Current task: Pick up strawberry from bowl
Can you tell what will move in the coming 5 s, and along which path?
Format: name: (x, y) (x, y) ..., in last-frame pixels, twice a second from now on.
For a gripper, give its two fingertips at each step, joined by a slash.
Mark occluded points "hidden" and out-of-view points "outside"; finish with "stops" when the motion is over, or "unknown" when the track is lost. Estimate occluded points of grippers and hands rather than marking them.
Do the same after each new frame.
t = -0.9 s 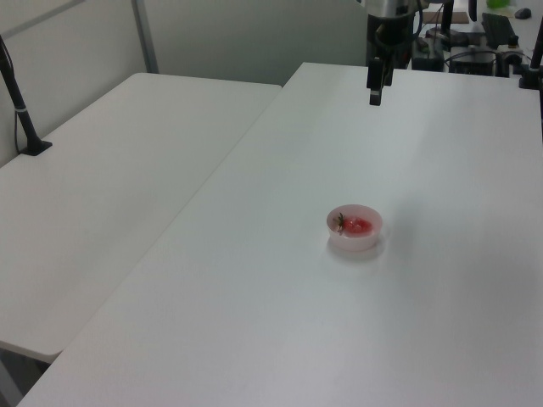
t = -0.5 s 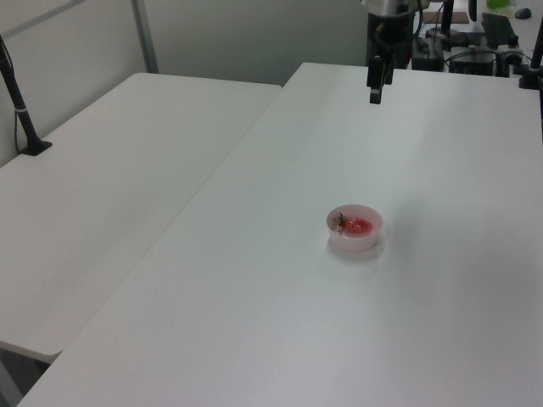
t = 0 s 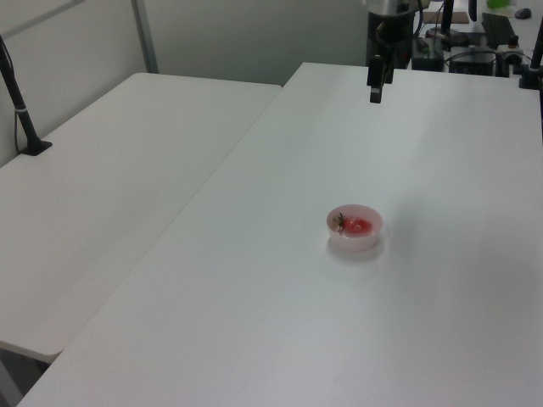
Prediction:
red strawberry: (353, 226) (353, 226) (353, 226) (353, 226) (353, 226) (353, 226) (354, 225) (347, 228) (343, 215) (344, 192) (346, 178)
gripper: (387, 84)/(376, 102) (384, 92)/(375, 111) (380, 130)/(376, 153) (365, 170)/(362, 190) (361, 210)/(359, 231) (360, 213)/(359, 235) (363, 221)/(362, 243) (363, 231)/(363, 241) (362, 229)/(361, 239) (361, 198)/(361, 207) (372, 158)/(371, 165)

